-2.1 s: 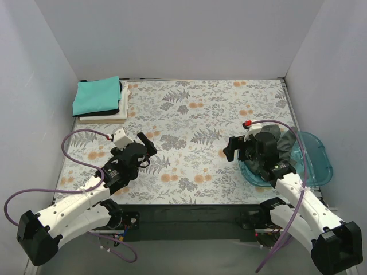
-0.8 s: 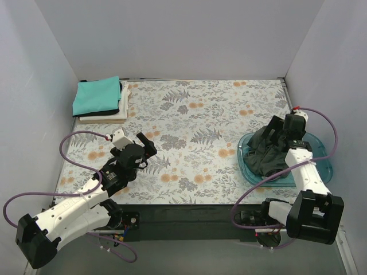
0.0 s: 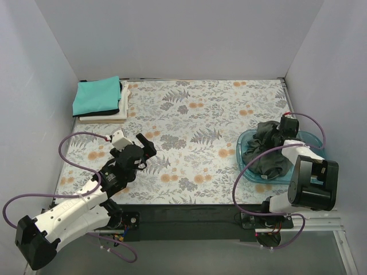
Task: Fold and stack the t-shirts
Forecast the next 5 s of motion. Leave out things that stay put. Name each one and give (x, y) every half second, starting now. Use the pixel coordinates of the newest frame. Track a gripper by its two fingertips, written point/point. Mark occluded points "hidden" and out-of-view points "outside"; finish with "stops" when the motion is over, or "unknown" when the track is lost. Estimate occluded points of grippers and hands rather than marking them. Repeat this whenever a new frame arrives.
dark grey t-shirt: (270, 151) (267, 134) (232, 100) (187, 120) (187, 147) (187, 147) (187, 147) (186, 149) (186, 148) (187, 146) (186, 126)
robot's left gripper: (134, 152)/(152, 142) (135, 152)/(153, 142) (136, 150)/(154, 141) (136, 151)/(152, 141) (142, 170)/(159, 159) (152, 172)/(164, 165) (162, 165)/(163, 164) (155, 170)/(156, 169) (151, 171)/(151, 171) (147, 169)/(148, 169) (138, 121)/(139, 120)
robot's right gripper: (265, 143)/(267, 144) (270, 120)/(270, 120) (235, 82)/(235, 82) (186, 101)/(186, 101) (196, 143)/(208, 139) (214, 128)/(233, 124) (214, 134)/(233, 128) (176, 142)/(185, 128) (177, 149)/(182, 138) (187, 136)/(187, 136) (213, 89)/(213, 89)

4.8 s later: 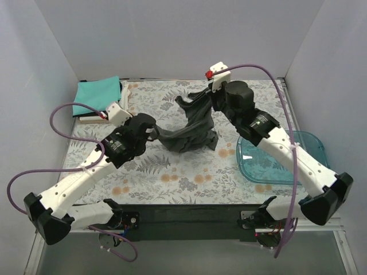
dark grey t-shirt: (190, 127) (181, 125) (176, 120) (168, 84) (165, 105) (163, 150) (163, 151) (163, 151) (163, 151) (162, 149) (161, 139)
robot's left gripper: (139, 124)/(140, 123) (90, 94)/(91, 93) (107, 63)/(108, 63) (114, 45)/(115, 44) (81, 70)/(81, 69) (127, 129)/(128, 128) (126, 143)/(126, 142) (125, 145)/(126, 144) (125, 144)/(126, 143) (123, 141)/(124, 141) (95, 95)/(95, 94)
robot's right gripper: (212, 91)/(212, 91) (250, 69)/(250, 69) (246, 57)/(246, 57) (232, 56)/(232, 56) (245, 75)/(245, 75) (208, 124)/(221, 119) (206, 147)/(218, 143) (212, 155)/(221, 152) (213, 151)/(215, 151) (216, 138)/(216, 138) (232, 98)/(232, 98)

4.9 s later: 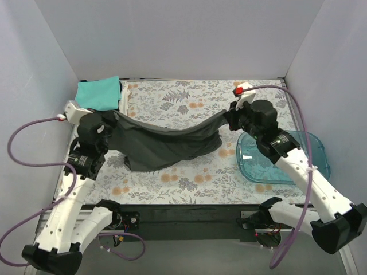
dark grey t-shirt: (161, 143) (163, 116) (162, 118) (166, 109) (171, 113) (174, 129) (174, 129) (174, 129) (174, 134) (173, 139) (173, 140)
robot's left gripper: (110, 111)/(111, 110) (59, 75)/(60, 75) (74, 36)/(75, 35) (110, 17)/(111, 16) (124, 114)/(125, 114) (128, 168)/(133, 157) (122, 157)/(130, 140) (133, 164)/(144, 149) (131, 175)/(140, 158) (127, 187)/(138, 170) (123, 199)/(137, 184)
robot's right gripper: (225, 113)/(225, 113) (249, 92)/(249, 92) (237, 65)/(237, 65) (246, 38)/(246, 38) (233, 111)/(233, 111) (218, 160)/(227, 156) (216, 146)/(230, 139) (205, 162)/(220, 156) (206, 166)/(222, 160) (207, 164)/(223, 159) (207, 159)/(223, 154)

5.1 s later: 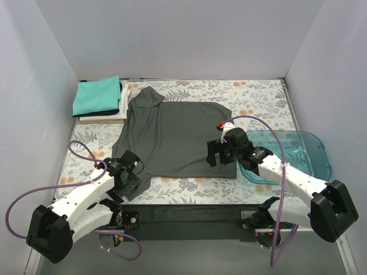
dark grey t-shirt: (173, 140) (173, 140) (173, 140) (173, 140) (173, 140) (173, 140) (174, 136) (175, 131) (175, 126) stops
robot's left gripper: (123, 200)/(135, 188) (127, 199)/(134, 192) (128, 193)/(129, 192) (129, 189)/(129, 188) (129, 188)/(129, 187) (130, 180)/(131, 179) (136, 159)/(136, 158) (139, 132)/(139, 131) (140, 114)/(141, 113) (142, 111)/(151, 101) (143, 126)/(155, 115)
robot's right gripper: (207, 159)/(224, 154) (209, 158)/(225, 152) (207, 169)/(222, 160) (217, 178)/(229, 170) (222, 177)/(228, 174) (226, 174)/(226, 174) (221, 159)/(221, 159) (221, 143)/(221, 143) (221, 133)/(221, 133) (219, 125)/(226, 122) (207, 132)/(223, 124)

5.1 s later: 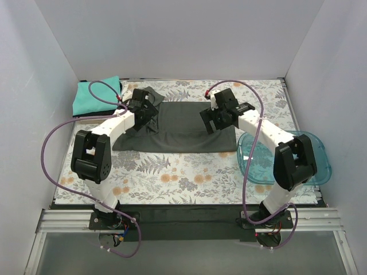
dark grey t-shirt: (175, 125) (175, 125) (177, 126) (177, 126) (176, 125) (174, 132) (171, 156) stops
robot's left gripper: (142, 126)/(154, 115) (149, 129)/(161, 119) (156, 121)/(168, 112) (155, 123)/(168, 114) (142, 119)/(158, 108) (129, 147)/(142, 134) (120, 178)/(130, 162) (116, 182)/(125, 164) (126, 131)/(137, 114) (135, 116)/(145, 106) (132, 122)/(141, 113)
robot's right gripper: (208, 131)/(224, 123) (210, 139)/(227, 132) (212, 137)/(229, 130) (213, 137)/(230, 130) (202, 137)/(218, 131) (202, 147)/(218, 142) (204, 167)/(220, 161) (206, 171)/(222, 164) (210, 154)/(228, 149) (213, 155)/(232, 149) (215, 157)/(234, 151)

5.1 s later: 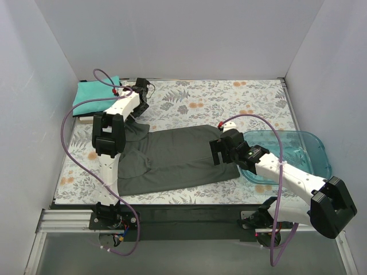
dark grey t-shirt: (170, 158) (170, 158) (170, 158) (170, 158) (170, 158) (170, 158) (170, 158) (170, 159) (170, 160) (171, 163) (172, 166)
robot's left gripper: (131, 122)/(140, 113) (129, 120)/(138, 111) (130, 124)/(136, 118) (131, 122)/(132, 121) (132, 125)/(133, 124) (131, 122)/(131, 121) (130, 125)/(131, 124) (129, 127)/(129, 126) (130, 133)/(131, 132) (128, 147)/(129, 146) (125, 158)/(126, 157)
robot's right gripper: (215, 157)/(234, 151) (215, 157)/(234, 151) (216, 158)/(235, 153) (218, 154)/(237, 150) (207, 122)/(225, 118) (211, 125)/(219, 119) (210, 126)/(213, 122) (211, 127)/(211, 127) (211, 128)/(211, 128) (213, 136)/(213, 136) (216, 133)/(216, 133)

